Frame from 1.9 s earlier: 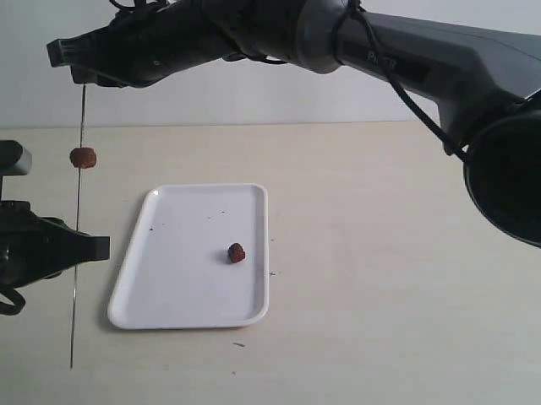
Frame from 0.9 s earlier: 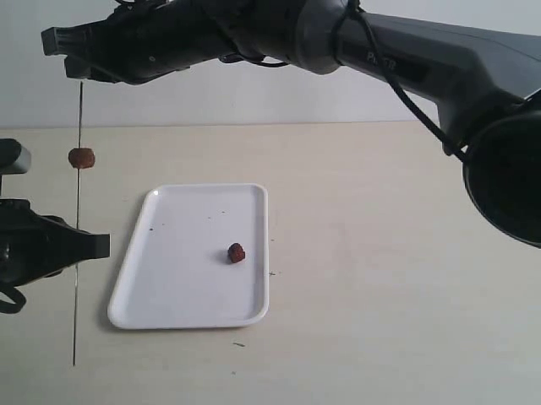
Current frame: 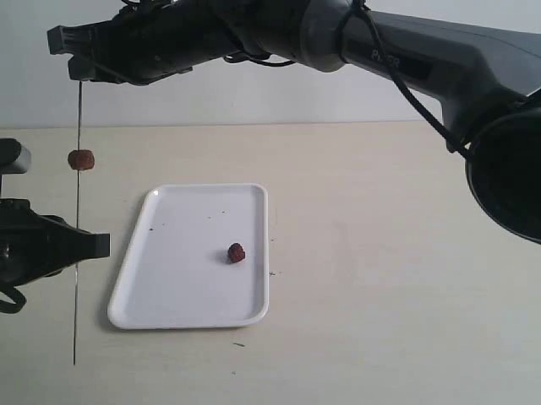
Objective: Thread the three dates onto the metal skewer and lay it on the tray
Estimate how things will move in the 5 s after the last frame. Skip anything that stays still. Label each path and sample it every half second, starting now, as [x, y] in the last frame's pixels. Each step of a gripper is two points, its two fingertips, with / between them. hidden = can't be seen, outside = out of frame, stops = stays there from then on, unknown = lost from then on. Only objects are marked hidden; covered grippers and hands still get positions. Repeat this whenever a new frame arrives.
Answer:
metal skewer: [78, 223] [78, 222] [82, 210] [90, 186] [90, 169] [93, 180] [74, 227] [54, 274] stops
large red date: [81, 159] [81, 159] [79, 150] [81, 135] [79, 125] [89, 148] [76, 202] [64, 256] stops
reddish-brown date: hidden hidden hidden hidden hidden [83, 111] [79, 170] [75, 228] stops
robot's left gripper: [85, 241]/[87, 241] [86, 239]/[88, 239] [89, 227]/[91, 226] [103, 207]/[105, 207] [106, 196]/[107, 195] [104, 203]/[106, 203] [90, 238]/[92, 239] [51, 298]/[54, 299] stops
robot's right gripper: [72, 71]/[90, 73] [67, 71]/[86, 74] [66, 75]/[84, 77] [53, 78]/[72, 80] [53, 91]/[79, 91] [38, 83]/[91, 84] [143, 81]/[193, 68] [209, 209]/[250, 187] [243, 248]/[242, 208] [249, 268]/[229, 233] [241, 263]/[223, 231]

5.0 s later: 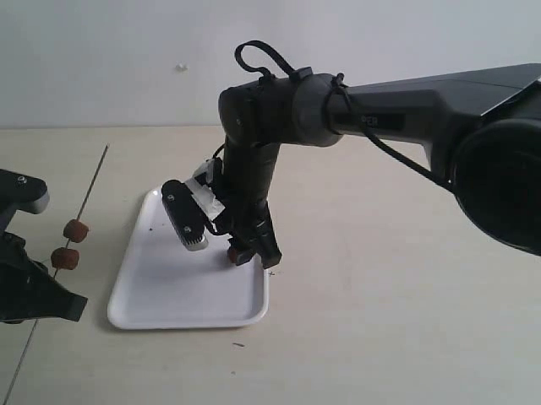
metal skewer: [55, 277] [55, 277] [55, 277] [55, 277] [55, 277] [55, 277] [74, 287] [91, 311] [101, 294] [111, 277] [109, 264]
large red date: [65, 258] [65, 258] [65, 258] [65, 258] [65, 258] [65, 258] [83, 273] [99, 297] [111, 276] [122, 255] [122, 240]
reddish-brown date: [76, 230] [76, 230] [76, 230] [76, 230] [76, 230] [76, 230] [96, 245] [112, 269] [122, 249] [132, 229] [129, 214]
robot's left gripper: [52, 301]/[54, 301] [53, 300]/[55, 300] [53, 300]/[55, 300] [53, 300]/[55, 300] [53, 299]/[55, 300] [54, 300]/[56, 300] [72, 314]/[74, 315] [89, 337]/[91, 338] [114, 289]/[116, 289] [130, 283]/[132, 283] [112, 275]/[114, 276]
robot's right gripper: [241, 263]/[223, 231] [243, 271]/[227, 241] [243, 270]/[231, 249] [242, 269]/[233, 252] [237, 258]/[234, 239] [203, 220]/[221, 211] [165, 168]/[185, 174] [152, 112]/[174, 121] [152, 118]/[174, 125] stops

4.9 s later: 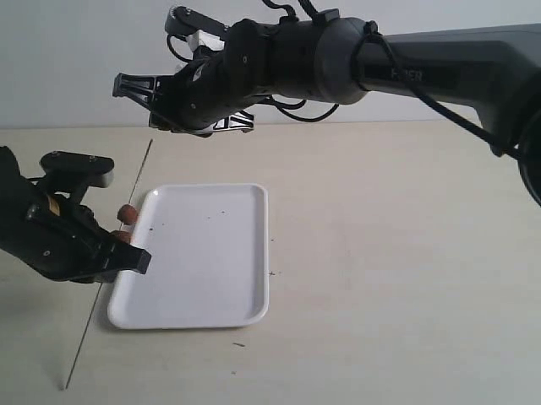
metal skewer: [108, 264] [113, 264] [117, 262] [117, 250] [118, 246] [118, 243] [118, 243] [118, 240] [120, 234] [125, 210] [130, 197]
large red date: [121, 240] [125, 240] [128, 238] [127, 226] [127, 223] [128, 220] [128, 220] [128, 219] [128, 214] [131, 196] [135, 186]
reddish-brown date: [128, 214] [132, 215] [136, 213] [134, 200] [135, 197] [135, 194] [135, 194] [135, 192] [135, 186] [134, 166] [138, 155]
robot's left gripper: [113, 275]/[115, 276] [114, 276]/[116, 276] [122, 274]/[124, 274] [122, 262]/[124, 263] [123, 259]/[125, 259] [124, 256]/[126, 256] [124, 256]/[126, 256] [124, 252]/[126, 252] [125, 251]/[126, 252] [132, 225]/[134, 225] [136, 214]/[138, 214]
robot's right gripper: [152, 122]/[174, 128] [151, 118]/[173, 124] [151, 118]/[173, 124] [151, 116]/[173, 122] [149, 111]/[171, 118] [147, 108]/[169, 116] [146, 105]/[168, 113] [144, 95]/[166, 103] [144, 109]/[163, 114] [126, 115]/[145, 120] [127, 124]/[147, 127]

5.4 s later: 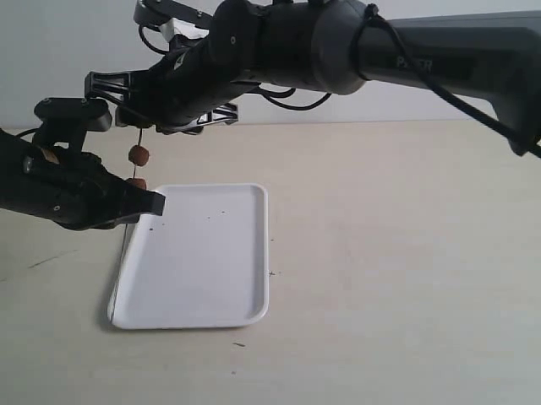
metal skewer: [131, 197] [131, 193] [131, 195] [132, 198] [132, 198] [130, 196] [128, 203] [128, 243] [174, 242] [192, 250] [201, 255]
large red date: [136, 186] [136, 184] [137, 187] [137, 190] [137, 191] [135, 190] [135, 197] [139, 229] [182, 225] [198, 234] [205, 238]
reddish-brown date: [139, 155] [139, 153] [139, 157] [138, 165] [138, 172] [137, 171] [137, 177] [145, 206] [195, 213] [201, 218] [209, 223]
dark red date: hidden hidden hidden [144, 124] [144, 128] [140, 132] [142, 142] [153, 180] [191, 185] [204, 197] [211, 204]
robot's left gripper: [136, 213]/[138, 214] [137, 210]/[139, 211] [137, 213]/[139, 213] [137, 213]/[139, 214] [136, 214]/[138, 214] [135, 213]/[137, 213] [134, 217]/[136, 218] [129, 264]/[131, 264] [187, 248]/[188, 248] [205, 262]/[207, 262] [207, 260]/[209, 260]
robot's right gripper: [115, 124]/[157, 130] [113, 116]/[160, 123] [119, 98]/[159, 100] [138, 113]/[142, 113] [139, 117]/[143, 117] [119, 117]/[165, 121] [205, 80]/[254, 77] [292, 146]/[336, 126] [305, 187]/[352, 167] [323, 200]/[375, 183] [319, 189]/[372, 173]

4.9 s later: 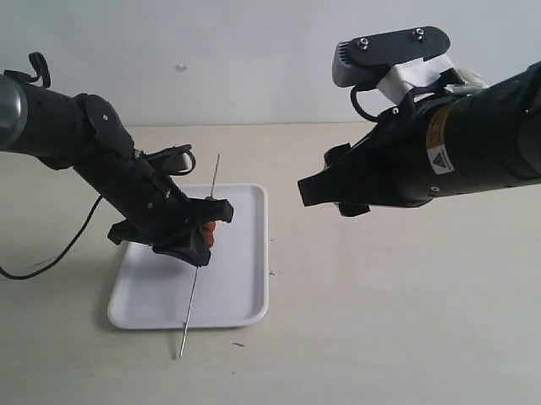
metal skewer: [200, 256] [206, 273] [208, 282] stops
large red date: [205, 239] [215, 254] [220, 262] stops
reddish-brown date: [208, 224] [221, 240] [228, 248] stops
dark red date: [211, 204] [229, 224] [238, 235] stops
robot's left gripper: [207, 261]/[208, 261] [196, 262]/[220, 258] [190, 256]/[213, 255] [148, 194]/[148, 194] outside outside outside outside stops
robot's right gripper: [319, 189]/[372, 173] [315, 186]/[368, 171] [315, 186]/[368, 170] [349, 173]/[352, 172] [420, 170]/[420, 169] [507, 208]/[508, 208] [509, 210]/[510, 210] outside outside stops

